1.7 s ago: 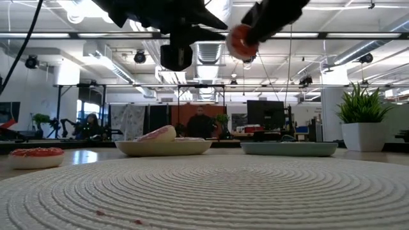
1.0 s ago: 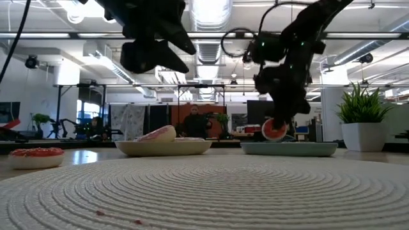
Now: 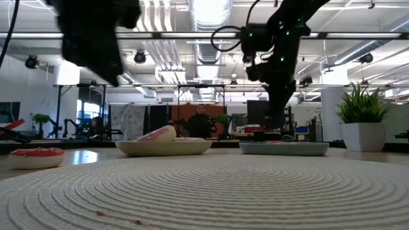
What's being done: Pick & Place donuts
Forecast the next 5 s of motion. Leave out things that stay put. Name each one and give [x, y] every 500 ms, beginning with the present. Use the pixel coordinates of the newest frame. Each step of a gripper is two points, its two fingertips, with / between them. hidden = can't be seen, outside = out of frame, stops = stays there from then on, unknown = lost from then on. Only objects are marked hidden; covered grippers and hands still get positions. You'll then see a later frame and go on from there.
red sprinkled donut: [36, 158] [36, 158] [38, 158] [83, 126] [184, 81] [245, 93] [250, 111] [256, 130] [266, 118] [272, 111] [273, 116]
robot's left gripper: [117, 82]/[121, 72] [31, 119]/[14, 117] [37, 152]/[22, 157] [42, 157]/[41, 158] [211, 81]/[212, 81] [260, 104]/[260, 104] [261, 132]/[263, 132] [259, 131]/[265, 129] [267, 125]/[271, 124] [274, 107]/[279, 105] [274, 108]/[279, 106]
robot's right gripper: [273, 118]/[275, 118] [281, 94]/[281, 95] [288, 98]/[289, 99] [287, 91]/[287, 93] [298, 53]/[299, 58] [318, 57]/[320, 63] [321, 57]/[323, 64] [322, 60]/[324, 66] [308, 90]/[313, 97] [284, 92]/[285, 94] [267, 92]/[268, 94]

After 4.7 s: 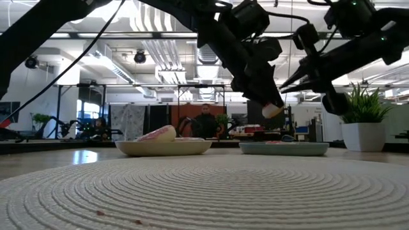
red sprinkled donut: [273, 109] [274, 120] [275, 131] [275, 139] [275, 139] [275, 139] [275, 139] [274, 138] [264, 133] [255, 128] [258, 141]
robot's left gripper: [274, 108]/[280, 105] [269, 112]/[274, 110] [265, 115]/[270, 113] [255, 120]/[260, 119] [216, 84]/[217, 80] [180, 78]/[187, 68] [162, 76]/[168, 66] stops
robot's right gripper: [280, 92]/[280, 93] [266, 102]/[267, 104] [277, 116]/[278, 117] [280, 109]/[281, 111] [305, 106]/[306, 108] [295, 112]/[295, 114] [284, 126]/[274, 123] [278, 135]/[271, 132] [280, 137]/[278, 136] [255, 121]/[255, 121] [258, 136]/[258, 135]

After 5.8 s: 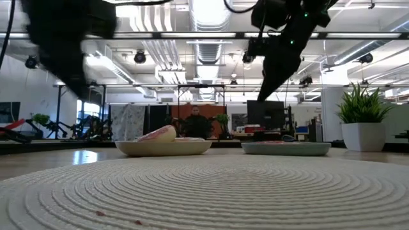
pale yellow donut: hidden hidden hidden hidden hidden hidden hidden [117, 3] [172, 3] [214, 0] [217, 2]
robot's left gripper: [86, 94]/[87, 85] outside outside outside outside outside outside outside outside outside outside
robot's right gripper: [260, 102]/[259, 103] [260, 101]/[260, 102] [261, 104]/[260, 105] [261, 104]/[260, 105] [261, 104]/[260, 105] [261, 104]/[260, 105] [262, 98]/[259, 103] [228, 14]/[219, 31] outside outside outside

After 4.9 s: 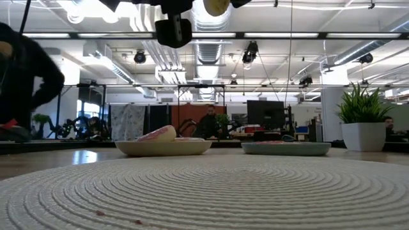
pale yellow donut: [217, 2] [219, 3] [241, 38] [262, 72] [284, 108] [306, 144] [298, 144] stops
robot's left gripper: outside outside outside [208, 42]/[214, 18] [198, 55]/[205, 34] [198, 56]/[206, 36] [197, 58]/[205, 38] [174, 40]/[178, 15] [146, 27]/[150, 5] [132, 5]/outside [105, 28]/[96, 7]
robot's right gripper: outside outside [227, 5]/[226, 5] [284, 96]/[284, 96] [308, 136]/[308, 136] [307, 145]/[307, 145] [292, 134]/[291, 134] [305, 89]/[302, 94] [332, 33]/[331, 49] outside/[346, 21] [334, 37]/[328, 52]

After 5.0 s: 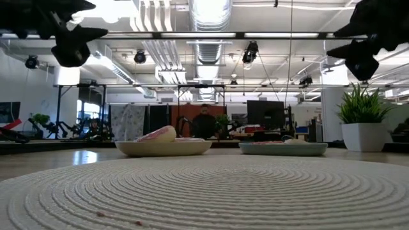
robot's left gripper: [105, 28]/[96, 7] [94, 28]/[83, 10] [98, 26]/[90, 9] [95, 19]/[84, 2] [101, 32]/[90, 21] [104, 63]/[94, 55] [100, 61]/[89, 52] stops
robot's right gripper: [334, 37]/[328, 52] [335, 76]/[330, 87] [338, 94]/[334, 103] [338, 94]/[334, 103] [338, 94]/[334, 103] [338, 94]/[334, 103] [338, 94]/[334, 103] [338, 94]/[334, 103] [338, 94]/[334, 103] [338, 94]/[334, 103] [329, 81]/[325, 90]

